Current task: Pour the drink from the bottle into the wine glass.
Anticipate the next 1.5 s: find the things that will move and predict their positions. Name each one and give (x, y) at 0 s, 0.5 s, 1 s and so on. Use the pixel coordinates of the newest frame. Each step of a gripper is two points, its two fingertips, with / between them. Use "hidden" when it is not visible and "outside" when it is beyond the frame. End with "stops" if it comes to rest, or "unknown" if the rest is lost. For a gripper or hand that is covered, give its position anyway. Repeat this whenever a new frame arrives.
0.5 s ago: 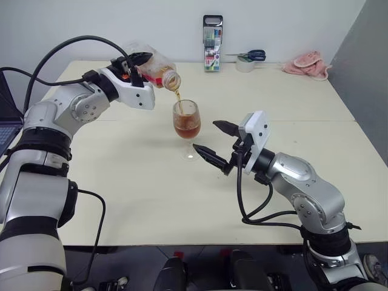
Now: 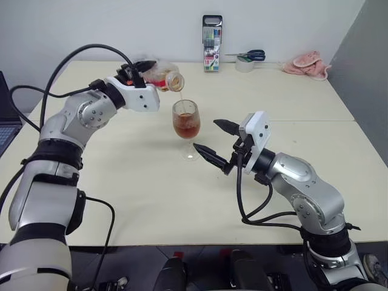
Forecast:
clear plastic bottle with red label: (151, 73) (133, 91) (121, 131) (122, 132)
left gripper: (156, 62)/(152, 85) (121, 88)/(144, 95) (108, 129)/(131, 134) (110, 137)/(136, 145)
right gripper: (213, 121)/(193, 144) (207, 123)/(189, 150) (201, 131)/(186, 159) (199, 133)/(184, 161)

